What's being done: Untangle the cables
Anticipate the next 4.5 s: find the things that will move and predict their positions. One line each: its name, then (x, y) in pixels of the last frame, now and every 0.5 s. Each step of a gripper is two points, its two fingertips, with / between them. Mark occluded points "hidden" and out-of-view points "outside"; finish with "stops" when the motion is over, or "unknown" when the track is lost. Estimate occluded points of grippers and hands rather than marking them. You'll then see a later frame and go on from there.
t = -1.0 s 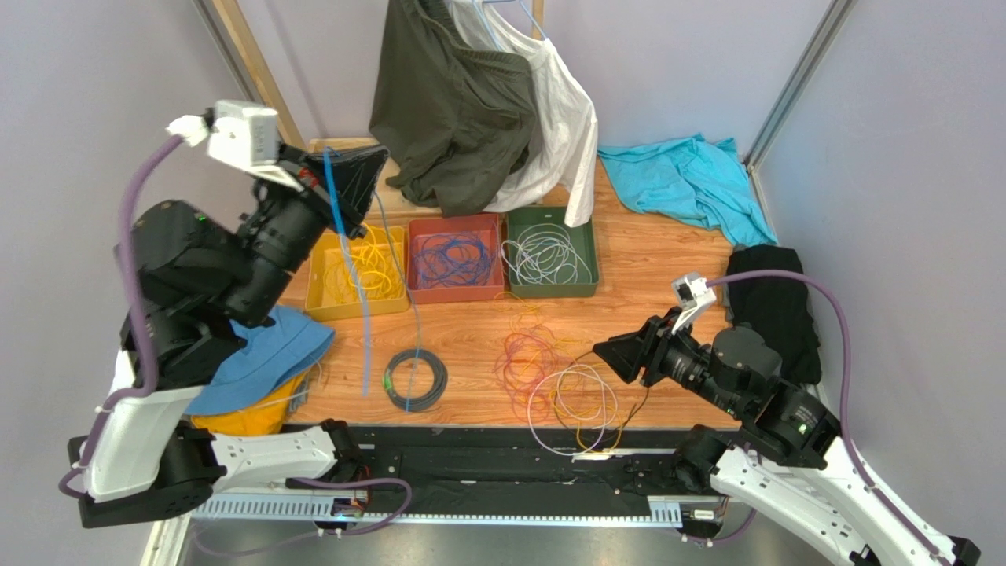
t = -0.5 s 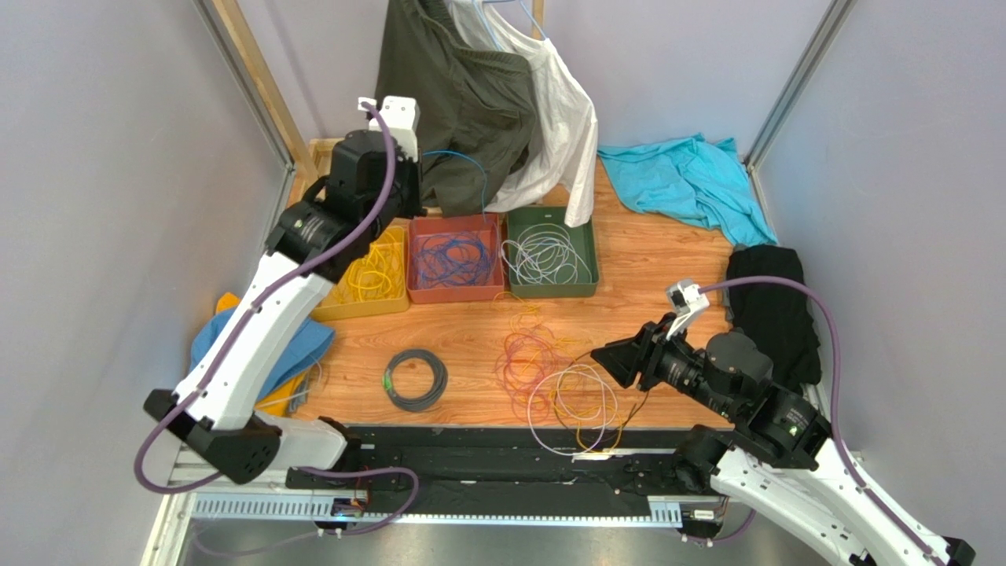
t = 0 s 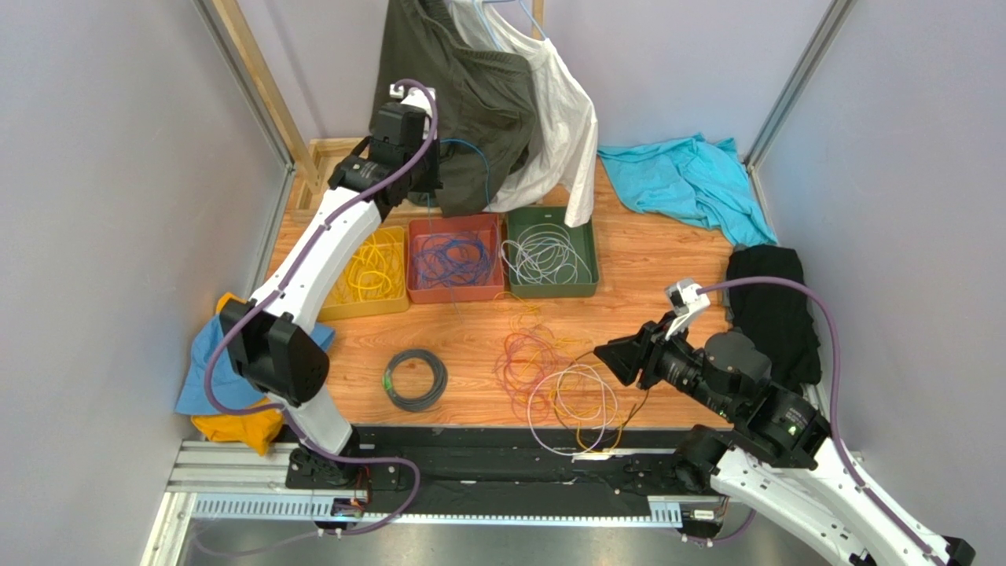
blue cable: (461, 204) (461, 176) (456, 238) (454, 253) (453, 255) (453, 251) (453, 254) stops
robot's left gripper: (432, 174)/(432, 174) (423, 116)/(423, 116) (424, 203)/(424, 203) (419, 236)/(435, 236) (386, 235)/(430, 230) (386, 180)/(420, 173) (415, 200)/(415, 200) (443, 248)/(443, 248) (377, 227)/(420, 219) (446, 303)/(490, 306)

